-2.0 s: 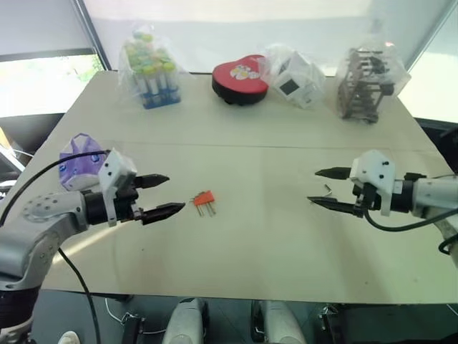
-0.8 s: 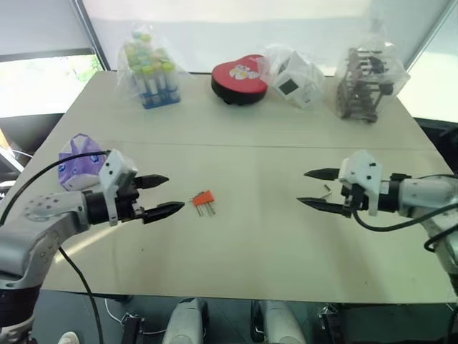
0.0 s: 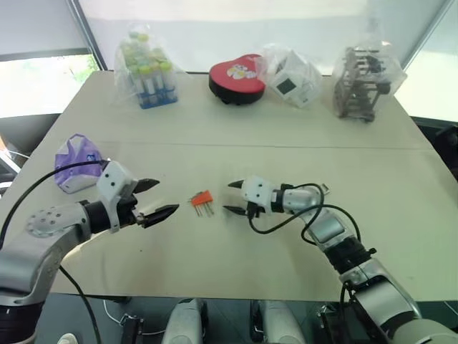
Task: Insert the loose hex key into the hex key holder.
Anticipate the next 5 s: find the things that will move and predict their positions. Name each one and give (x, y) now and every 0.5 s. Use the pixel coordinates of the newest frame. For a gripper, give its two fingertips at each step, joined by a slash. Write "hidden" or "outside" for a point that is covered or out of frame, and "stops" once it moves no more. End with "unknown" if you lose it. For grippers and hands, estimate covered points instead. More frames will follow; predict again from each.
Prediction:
orange hex key holder: (201, 200) (197, 201) (192, 203) (192, 201) (192, 199) (220, 167) (212, 150) stops
left gripper: (160, 182)/(180, 205) (160, 183)/(180, 207) (160, 184)/(180, 209) (161, 183)/(181, 207) (161, 181)/(182, 206) (181, 149)/(201, 173) (212, 134)/(225, 153) (211, 139)/(223, 149) (210, 143)/(221, 149) (214, 149)/(224, 153) (215, 149)/(224, 153)
right gripper: (228, 185)/(223, 206) (213, 188)/(209, 210) (196, 195)/(192, 216) (197, 194)/(194, 211) (198, 193)/(195, 206) (227, 159)/(225, 172) (221, 141)/(223, 158) (220, 142)/(221, 158) (223, 140)/(223, 158) (223, 139)/(223, 159) (230, 137)/(226, 167)

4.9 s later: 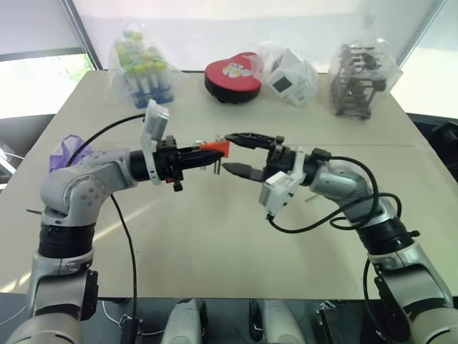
orange hex key holder: (215, 150) (218, 150) (235, 151) (247, 152) (247, 152) (246, 149) (246, 145) (245, 141) stops
silver L-shaped hex key: (317, 192) (317, 192) (317, 192) (317, 192) (317, 192) (313, 177) (276, 132) (261, 112) (260, 113) (258, 110) (256, 110)
left gripper: (215, 149)/(224, 153) (218, 149)/(227, 153) (234, 150)/(243, 155) (245, 150)/(255, 156) (246, 149)/(254, 155) (244, 148)/(253, 154) (245, 143)/(253, 149) (243, 139)/(252, 145) stops
right gripper: (224, 137)/(222, 165) (257, 144)/(249, 174) (312, 168)/(298, 182) (336, 185)/(319, 190) (323, 189)/(315, 193) (317, 176)/(313, 179) (279, 127)/(275, 129) (263, 105)/(259, 106) (262, 105)/(258, 107) (260, 102)/(255, 103) (258, 102)/(253, 103)

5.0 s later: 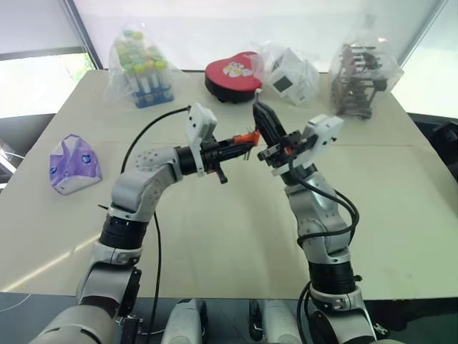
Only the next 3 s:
orange hex key holder: (247, 140) (248, 141) (247, 138) (245, 135) (253, 144) (268, 180) (257, 195)
silver L-shaped hex key: (256, 110) (257, 111) (258, 114) (258, 122) (263, 145) (278, 181) (266, 194)
left gripper: (245, 138)/(254, 144) (247, 139)/(256, 145) (246, 136)/(255, 142) (244, 132)/(254, 138) (251, 141)/(261, 146) (270, 177)/(277, 181) (264, 190)/(270, 193)
right gripper: (258, 102)/(253, 103) (259, 103)/(254, 104) (260, 105)/(255, 106) (270, 120)/(262, 123) (312, 175)/(292, 182) (333, 180)/(311, 185) (328, 181)/(306, 186)

